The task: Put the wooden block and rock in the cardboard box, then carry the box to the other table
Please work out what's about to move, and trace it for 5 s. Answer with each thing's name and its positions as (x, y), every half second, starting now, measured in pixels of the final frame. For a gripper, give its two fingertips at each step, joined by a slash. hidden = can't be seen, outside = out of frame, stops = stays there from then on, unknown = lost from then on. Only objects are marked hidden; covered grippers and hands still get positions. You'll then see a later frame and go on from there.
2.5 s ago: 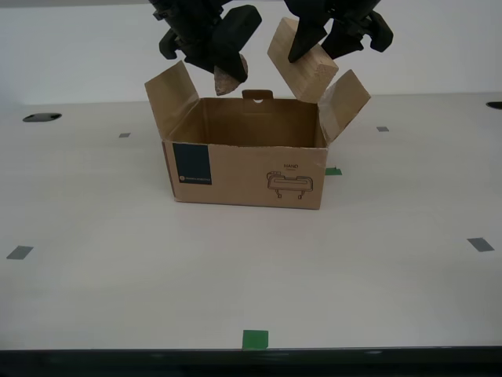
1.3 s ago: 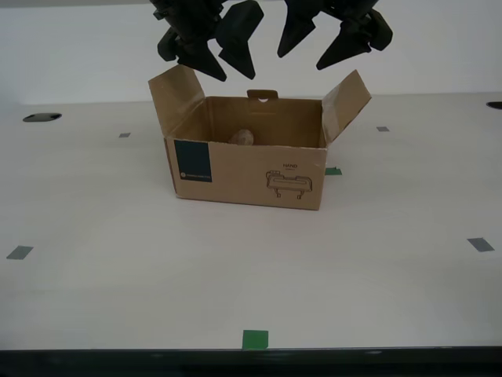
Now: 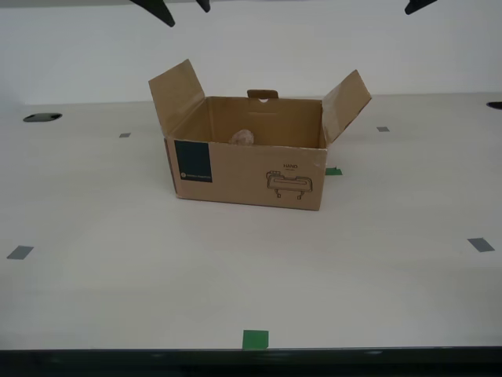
left gripper: (208, 12)/(173, 26) (186, 57)/(151, 67) (182, 80)/(148, 89) (185, 82)/(150, 90) (192, 93)/(157, 100) (201, 106)/(162, 108) (201, 108)/(163, 107) (193, 108)/(186, 108) (192, 108)/(187, 108) stops
right gripper: (365, 0)/(406, 13) (365, 0)/(408, 20) (350, 42)/(395, 59) (325, 86)/(367, 105) (312, 110)/(351, 131) (310, 109)/(350, 130) (309, 110)/(348, 130) (324, 117)/(332, 121) (325, 117)/(331, 119) (325, 117)/(331, 119) (327, 111)/(332, 113)

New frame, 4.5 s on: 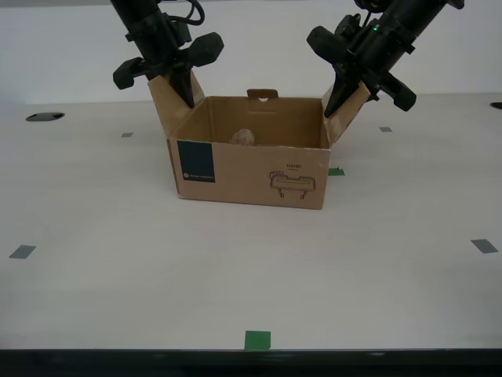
pinkish-brown rock: (242, 141) (243, 137) (243, 134) (246, 132) (245, 135) (244, 137) (242, 132) (238, 109) (238, 75) (244, 44) (247, 42)
open cardboard box: (255, 144) (260, 140) (264, 137) (264, 134) (267, 137) (270, 140) (270, 135) (268, 112) (269, 77) (272, 46) (274, 43)
left gripper: (193, 108)/(188, 108) (195, 107)/(191, 108) (198, 104)/(193, 104) (204, 94)/(199, 95) (203, 100)/(198, 101) (201, 107)/(197, 107) (200, 101)/(195, 102) (197, 75)/(193, 77) (194, 37)/(190, 39) (193, 7)/(189, 9) (193, 9)/(188, 11)
right gripper: (325, 117)/(331, 119) (327, 111)/(333, 113) (329, 108)/(335, 110) (332, 113)/(337, 115) (332, 112)/(338, 114) (332, 111)/(338, 112) (333, 104)/(338, 106) (333, 81)/(338, 83) (337, 44)/(343, 46) (344, 8)/(350, 9) (344, 0)/(350, 0)

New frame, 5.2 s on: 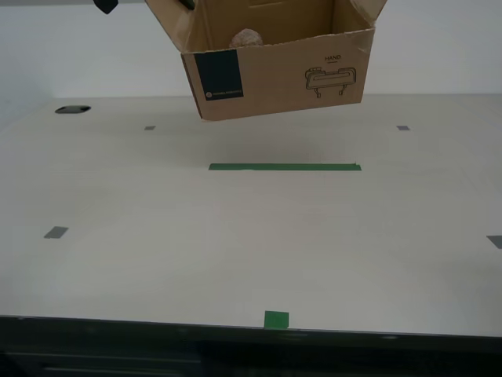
pinkish-brown rock: (246, 42) (246, 44) (245, 52) (245, 60) (245, 59) (242, 61) (241, 63) (242, 67) (245, 73) (249, 79) (251, 78)
open cardboard box: (275, 43) (275, 47) (273, 54) (271, 61) (271, 60) (272, 62) (272, 63) (274, 66) (279, 70) (285, 75) (287, 74)
left gripper: (193, 9)/(188, 11) (194, 9)/(189, 10) (193, 14)/(188, 15) (191, 19)/(187, 20) (191, 18)/(187, 20) (190, 22)/(185, 24) (188, 26)/(183, 27) (187, 32)/(182, 33) (189, 36)/(185, 37) (192, 40)/(187, 42) (193, 38)/(189, 39)
right gripper: (344, 0)/(350, 0) (350, 1)/(355, 3) (350, 12)/(355, 14) (351, 24)/(356, 25) (351, 21)/(356, 23) (350, 21)/(355, 23) (348, 21)/(353, 22) (349, 21)/(354, 22) (353, 22)/(359, 24) (358, 24)/(364, 25) (361, 23)/(366, 24)

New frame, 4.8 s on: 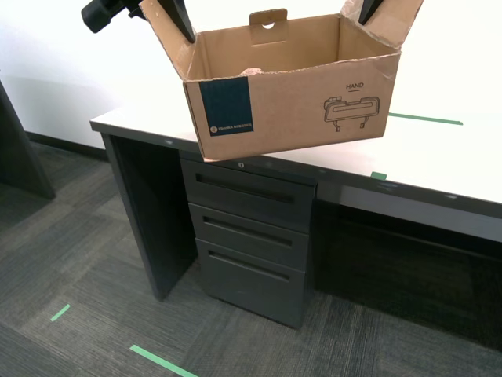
pinkish-brown rock: (251, 82) (251, 74) (251, 66) (251, 58) (251, 59) (252, 60) (252, 60) (253, 60) (252, 58) stops
open cardboard box: (289, 77) (285, 70) (281, 63) (278, 57) stops
left gripper: (194, 42)/(189, 44) (193, 32)/(188, 33) (192, 21)/(187, 23) (191, 10)/(187, 12) stops
right gripper: (361, 24)/(366, 26) (361, 20)/(367, 22) (361, 17)/(367, 18) (362, 13)/(367, 14) (362, 14)/(367, 16) (362, 15)/(367, 17) (363, 16)/(369, 18) (365, 17)/(370, 19) (364, 17)/(369, 18) stops

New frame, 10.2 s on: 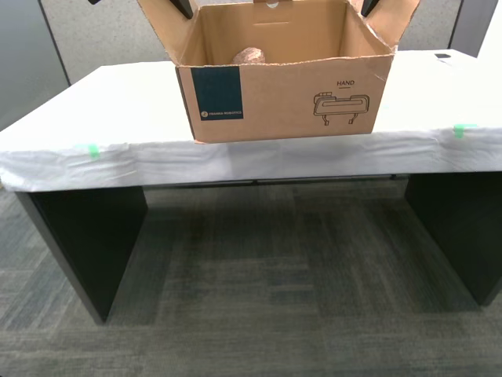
pinkish-brown rock: (249, 60) (245, 59) (244, 57) (245, 51) (248, 49) (252, 48) (262, 57) (278, 71) (293, 80) (278, 94) (282, 120)
open cardboard box: (282, 62) (280, 60) (279, 59) (277, 55) (280, 54) (284, 54) (294, 62) (308, 75) (324, 82) (309, 99) (313, 122)
left gripper: (191, 19)/(187, 20) (191, 19)/(186, 20) (189, 20)/(185, 21) (192, 13)/(187, 15) (195, 9)/(191, 11) (199, 6)/(194, 8) (212, 15)/(208, 17) (232, 34)/(227, 35) (251, 53)/(246, 54) (245, 60)/(240, 61) (247, 90)/(242, 90)
right gripper: (362, 16)/(368, 18) (358, 15)/(364, 16) (355, 12)/(361, 14) (354, 12)/(359, 13) (359, 15)/(364, 16) (365, 18)/(370, 20) (373, 29)/(378, 31) (382, 46)/(388, 47) (391, 53)/(396, 54) (371, 76)/(376, 77) (369, 93)/(374, 94)

